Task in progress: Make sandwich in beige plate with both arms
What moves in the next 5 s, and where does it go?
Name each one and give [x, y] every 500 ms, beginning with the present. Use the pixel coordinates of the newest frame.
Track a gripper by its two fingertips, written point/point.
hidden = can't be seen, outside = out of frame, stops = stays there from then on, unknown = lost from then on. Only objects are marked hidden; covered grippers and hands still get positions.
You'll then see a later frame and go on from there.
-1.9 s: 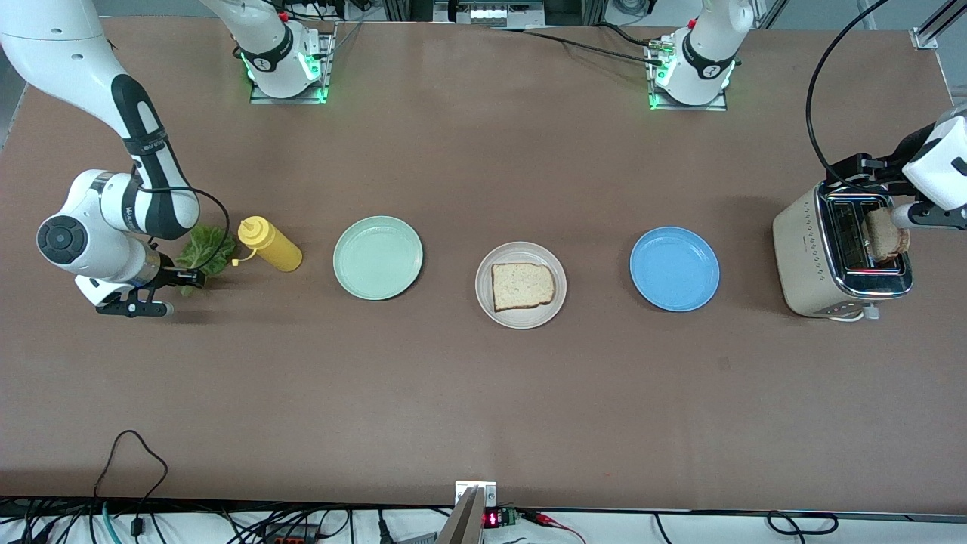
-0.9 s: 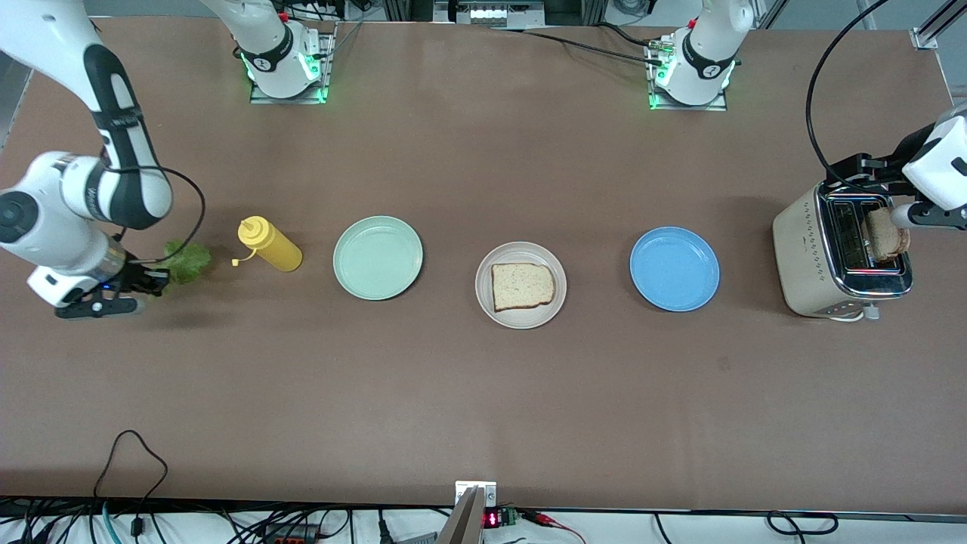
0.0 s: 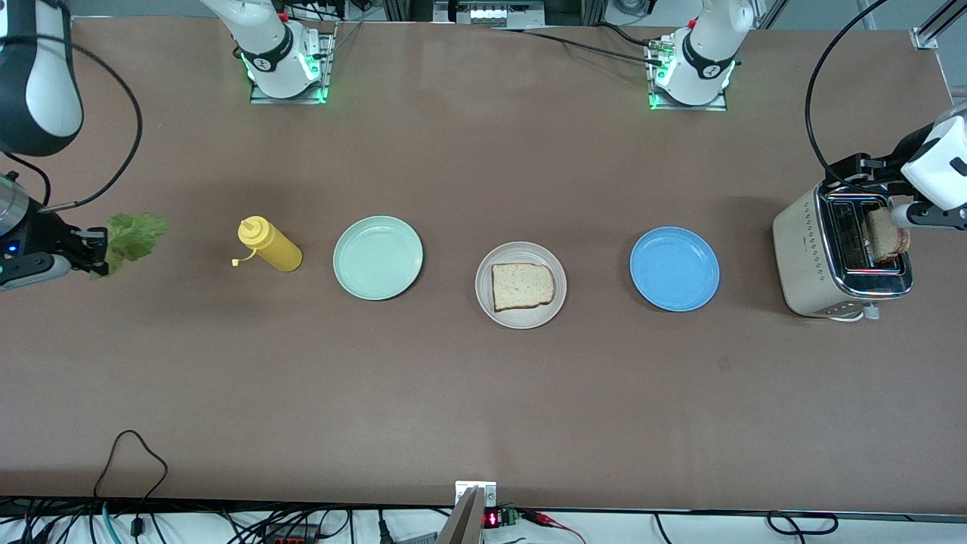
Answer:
green lettuce leaf: [130, 240] [199, 240] [292, 234] [369, 241] [426, 259] [484, 278] [501, 286] [511, 287] [522, 286] stops
robot's right gripper: [101, 271]/[104, 270] [166, 274]/[169, 273] [293, 252]/[295, 250] [388, 259]/[389, 257] [467, 281]/[469, 279] [516, 284]/[517, 282] [530, 288]/[531, 286] [545, 287]/[548, 281] [527, 313]/[546, 280] [438, 324]/[471, 283] [310, 327]/[353, 290]

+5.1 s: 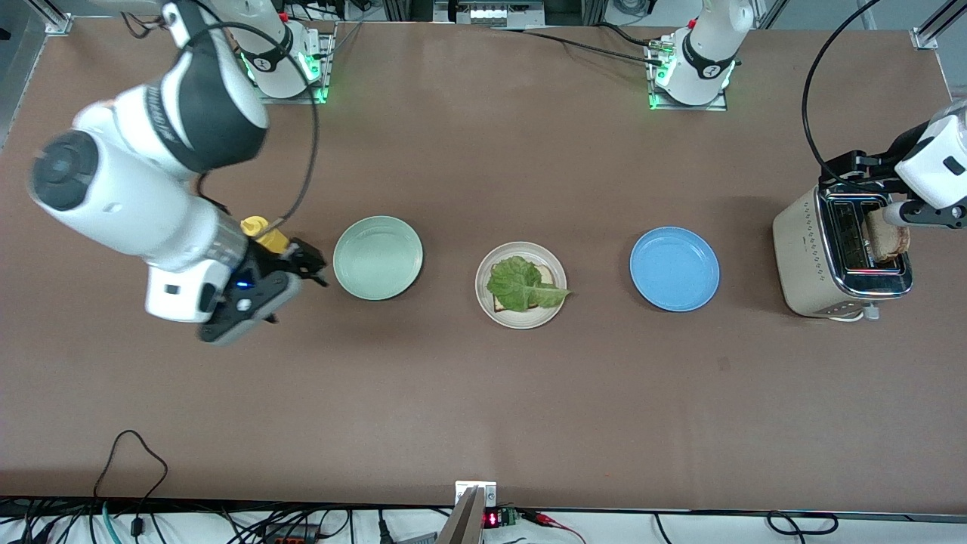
slice of toast: [881, 236] [881, 236] [881, 236] [881, 236] [881, 236] [881, 236] [881, 236] [881, 236] [881, 236] [890, 234] [898, 225]
robot's left gripper: [823, 184]/[882, 187] [851, 186]/[908, 187] [866, 196]/[920, 196] [870, 216]/[926, 219] [880, 219]/[937, 220] [883, 224]/[940, 226] [878, 228]/[929, 231] [886, 234]/[908, 235] [893, 236]/[900, 236] [903, 235]/[910, 236] [933, 211]/[942, 212]
robot's right gripper: [273, 317]/[321, 284] [162, 262]/[221, 251] [103, 202]/[162, 202] [103, 176]/[162, 178] [96, 177]/[156, 179] [91, 175]/[151, 178] [88, 173]/[149, 177] [88, 174]/[149, 177] [85, 178]/[147, 181] stops

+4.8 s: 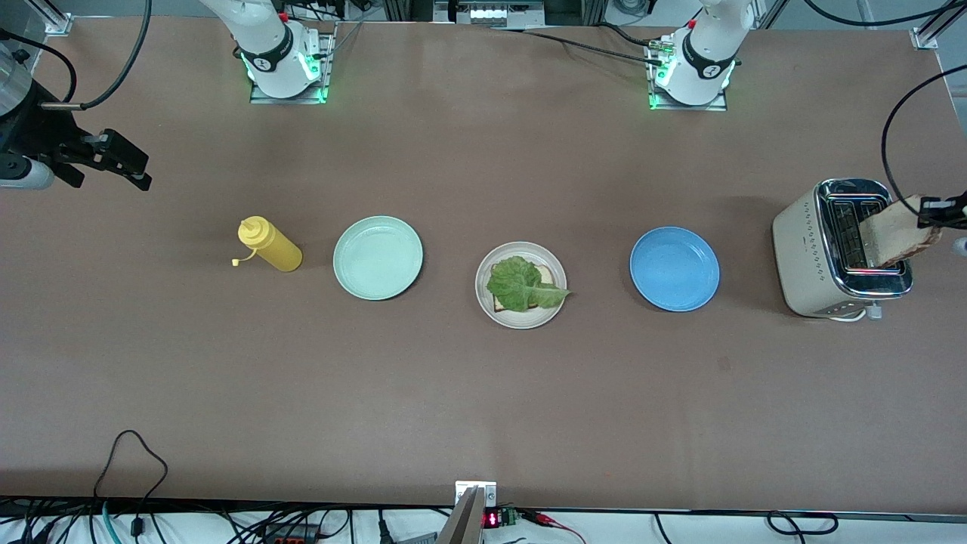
slice of toast: [897, 233] [899, 213] [833, 204] [694, 190] [611, 217] [556, 236] [535, 252] [526, 266] [522, 270] stops
robot's left gripper: [923, 222]/[931, 223] [932, 201]/[941, 203] [856, 193]/[865, 196] [713, 183]/[718, 185] [632, 217]/[635, 219] [576, 238]/[579, 240] [558, 262]/[560, 264] [548, 268]/[549, 270] [542, 273]/[543, 275] [539, 273]/[542, 277] [555, 277]/[567, 298]

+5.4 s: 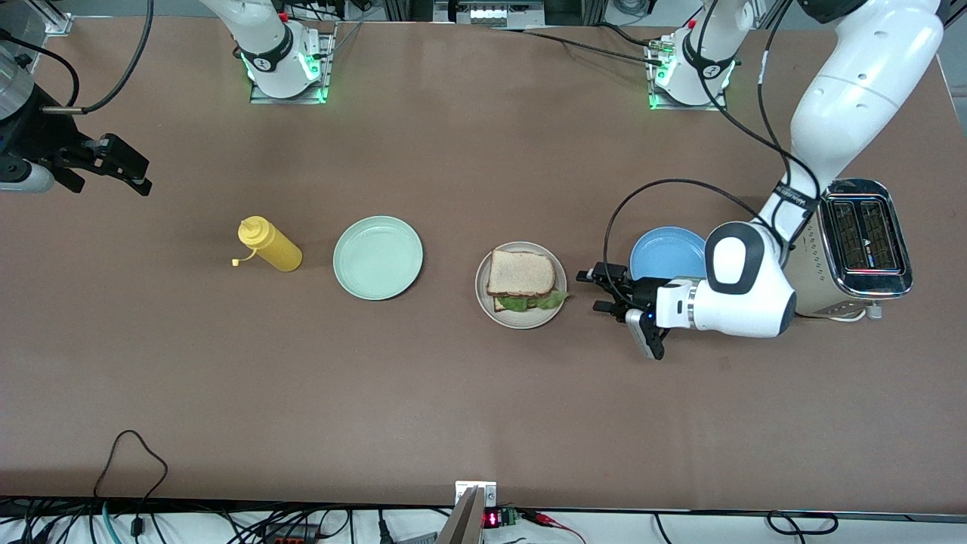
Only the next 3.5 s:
robot's left gripper: [578, 276]/[594, 304] [635, 251]/[658, 283] [680, 239]/[714, 265] [716, 226]/[768, 242] [772, 208]/[833, 216] [814, 215]/[876, 215] [816, 198]/[878, 198] [818, 199]/[879, 200]

